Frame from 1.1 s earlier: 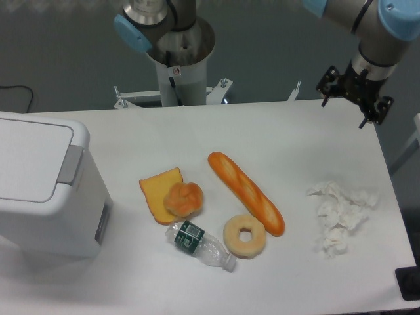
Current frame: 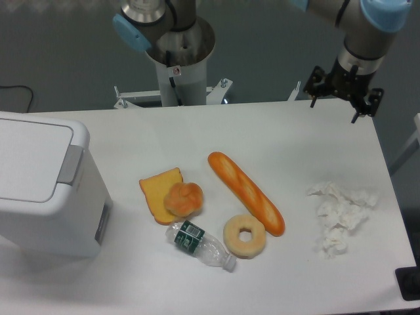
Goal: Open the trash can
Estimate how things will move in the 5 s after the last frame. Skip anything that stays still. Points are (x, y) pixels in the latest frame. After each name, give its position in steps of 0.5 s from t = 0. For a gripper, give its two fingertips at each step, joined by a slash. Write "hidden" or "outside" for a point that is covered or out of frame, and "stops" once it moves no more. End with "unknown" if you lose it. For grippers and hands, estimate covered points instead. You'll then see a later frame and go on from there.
gripper: (353, 116)/(315, 103) (319, 120)/(285, 109) (253, 136)/(244, 134) (188, 148)/(184, 148) (129, 163)/(124, 162) (96, 164)/(90, 162) (77, 165)/(71, 163) (76, 169)/(70, 167) (81, 170)/(58, 161) (161, 171)/(110, 158) (291, 171)/(249, 167)

